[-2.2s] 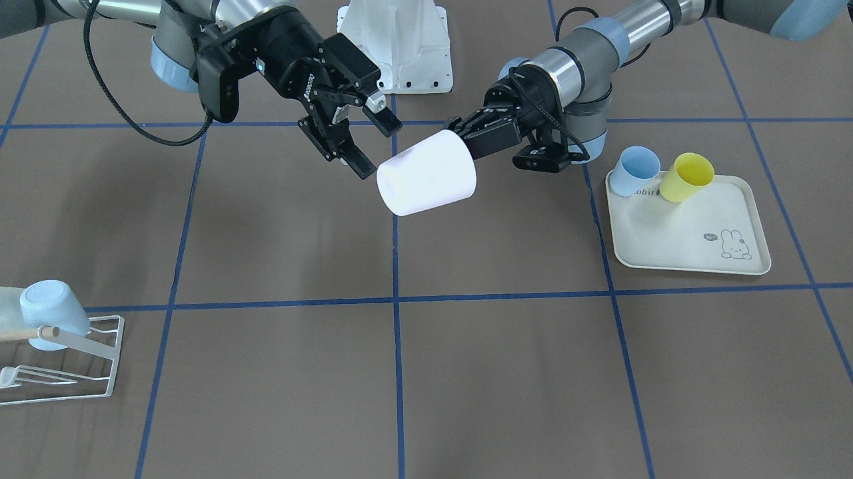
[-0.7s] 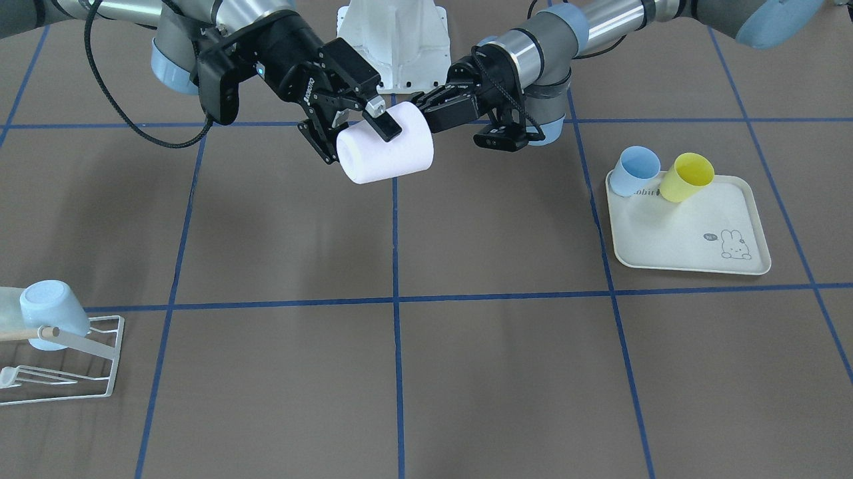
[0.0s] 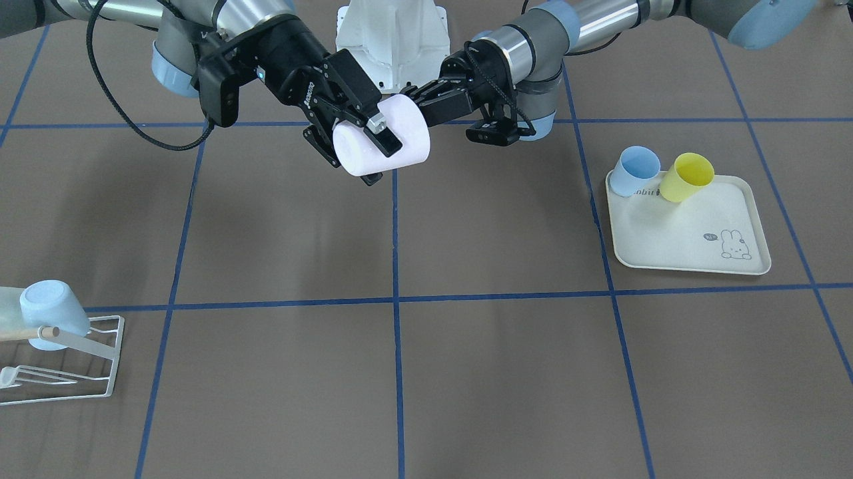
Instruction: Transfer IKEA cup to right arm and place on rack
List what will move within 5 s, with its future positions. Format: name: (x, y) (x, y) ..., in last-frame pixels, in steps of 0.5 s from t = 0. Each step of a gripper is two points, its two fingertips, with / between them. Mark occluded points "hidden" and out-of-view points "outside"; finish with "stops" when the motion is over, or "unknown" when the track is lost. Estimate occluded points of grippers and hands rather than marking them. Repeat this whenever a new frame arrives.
white cup: (381, 136) (297, 194) (212, 253) (133, 307) hidden hidden hidden hidden hidden hidden hidden
robot's left gripper: (379, 132)/(382, 133) (372, 121)/(403, 124) (376, 110)/(413, 106) (430, 143)/(456, 125) (527, 181)/(532, 154) (635, 196)/(629, 167) (666, 197)/(656, 169) stops
robot's right gripper: (395, 154)/(378, 180) (391, 156)/(376, 183) (330, 195)/(318, 223) (117, 353)/(108, 362) outside outside outside outside outside stops

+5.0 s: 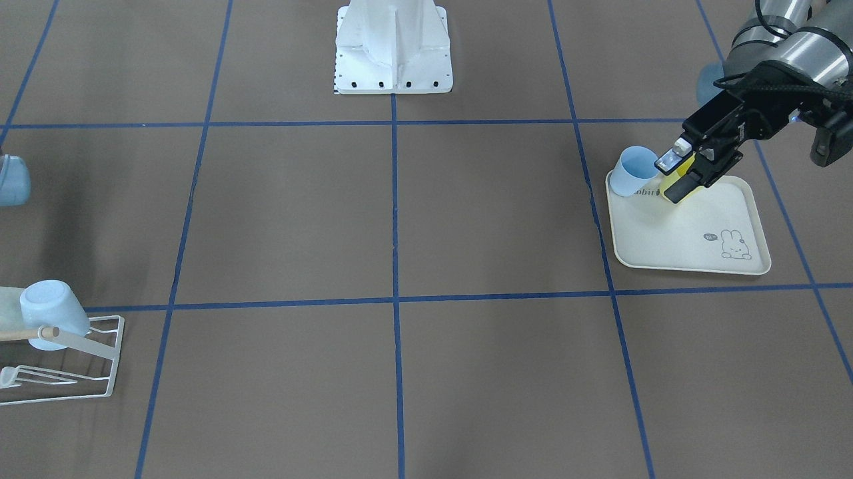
robot's left gripper: (668, 199)/(659, 171) (669, 198)/(660, 171) (673, 200)/(663, 173) (734, 224)/(705, 201) (783, 216)/(739, 199) (794, 202)/(746, 188) (766, 199)/(720, 183) (741, 193)/(698, 175) (728, 191)/(690, 175) (714, 188)/(700, 182) (724, 173)/(723, 173)
robot's right gripper: outside outside outside outside outside outside (9, 308)/outside (14, 305)/(4, 314) (18, 307)/(8, 315) stops

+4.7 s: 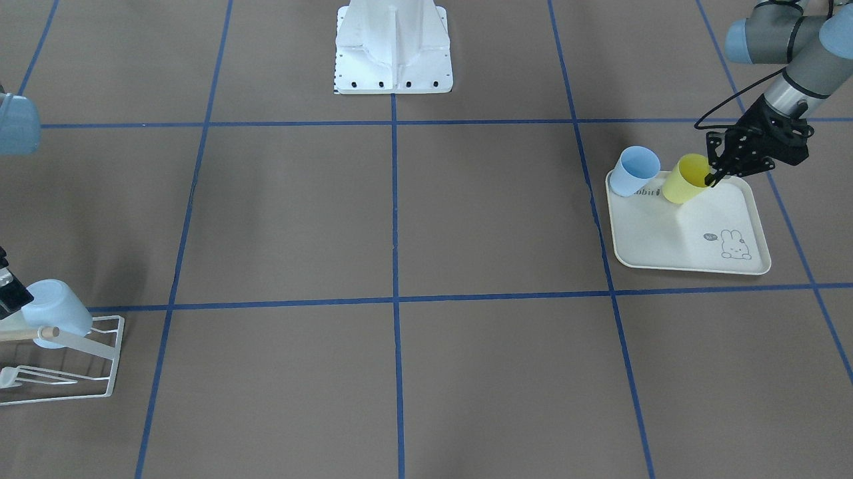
yellow cup: (688, 178) (698, 188) (708, 197) (711, 207) (612, 224) (537, 219) (479, 202) (449, 181) (418, 173) (387, 171) (357, 170)
robot's left gripper: (709, 184)/(707, 183) (744, 167)/(743, 167) (766, 177)/(764, 177) (739, 202)/(738, 202) (635, 216)/(635, 217) (547, 220)/(547, 220) (479, 197)/(480, 197) (443, 170)/(444, 170) (404, 176)/(405, 176) (376, 170)/(377, 170) (355, 167)/(356, 167)
robot's right gripper: (23, 306)/(12, 314) (27, 304)/(16, 313) (36, 300)/(23, 310) (71, 291)/(57, 302) (129, 273)/(116, 287) (222, 229)/(211, 251) (275, 185)/(272, 215) (321, 155)/(321, 191) (330, 152)/(329, 189) (336, 154)/(334, 190) (339, 153)/(337, 190)

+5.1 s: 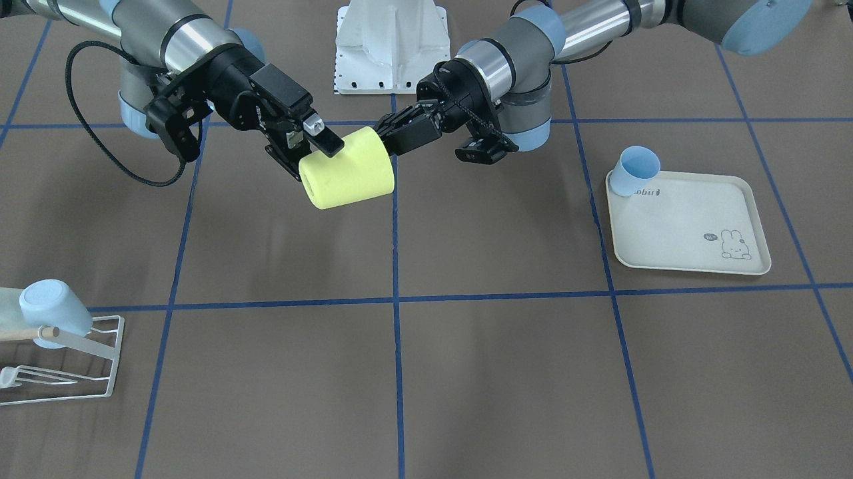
yellow cup: (348, 169) (347, 163) (338, 171) (329, 178) (225, 263) (133, 339) hidden hidden hidden hidden hidden
robot's left gripper: (353, 166)/(354, 166) (352, 164)/(353, 164) (352, 162)/(369, 162) (355, 158)/(378, 157) (357, 159)/(379, 155) (362, 172)/(372, 156) (373, 186)/(374, 170) (422, 180)/(415, 158) (436, 177)/(428, 156) (440, 179)/(433, 159) (442, 182)/(435, 163)
robot's right gripper: (339, 152)/(337, 189) (345, 156)/(343, 187) (347, 160)/(345, 187) (329, 169)/(329, 197) (199, 267)/(210, 288) (81, 370)/(69, 376) outside outside outside outside outside

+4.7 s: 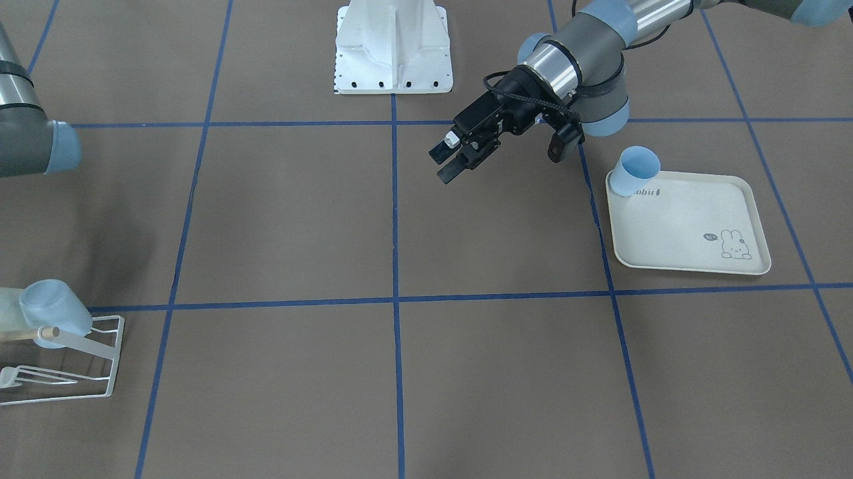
robot's left gripper: (441, 180)/(433, 160) (444, 183)/(437, 164) (446, 184)/(439, 165) (447, 184)/(440, 166) (448, 184)/(440, 166) (447, 184)/(440, 166) (446, 183)/(439, 165) (446, 181)/(438, 162) (490, 189)/(477, 169) (593, 186)/(566, 167) (671, 164)/(631, 147)
robot's right gripper: outside outside outside outside outside outside outside outside outside outside (2, 242)/outside

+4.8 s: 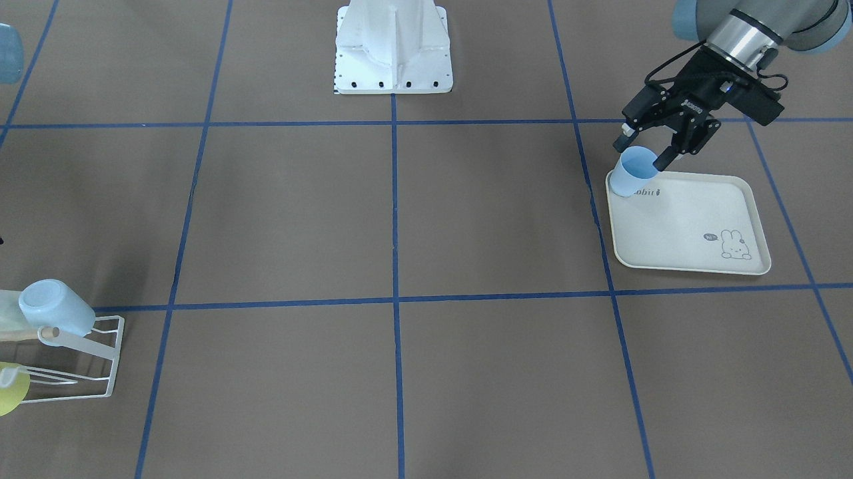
light blue cup: (634, 170) (634, 170) (634, 170) (634, 170) (634, 171) (634, 171) (646, 175) (675, 182) (679, 195) (642, 220) (604, 232)
robot's left gripper: (653, 170)/(616, 152) (695, 162)/(649, 148) (698, 166)/(651, 154) (682, 170)/(638, 157) (676, 175)/(636, 164) (663, 177)/(645, 171) (659, 172)/(658, 172) (705, 169)/(704, 169) (716, 192)/(715, 192) (681, 212)/(680, 212) (618, 220)/(618, 220)
robot's right gripper: outside (15, 233)/outside (19, 234)/outside (20, 233)/outside (21, 233)/outside (22, 235)/outside (25, 234)/outside (31, 233)/outside (57, 230)/(19, 249) (98, 223)/(70, 242) (135, 209)/(113, 231)

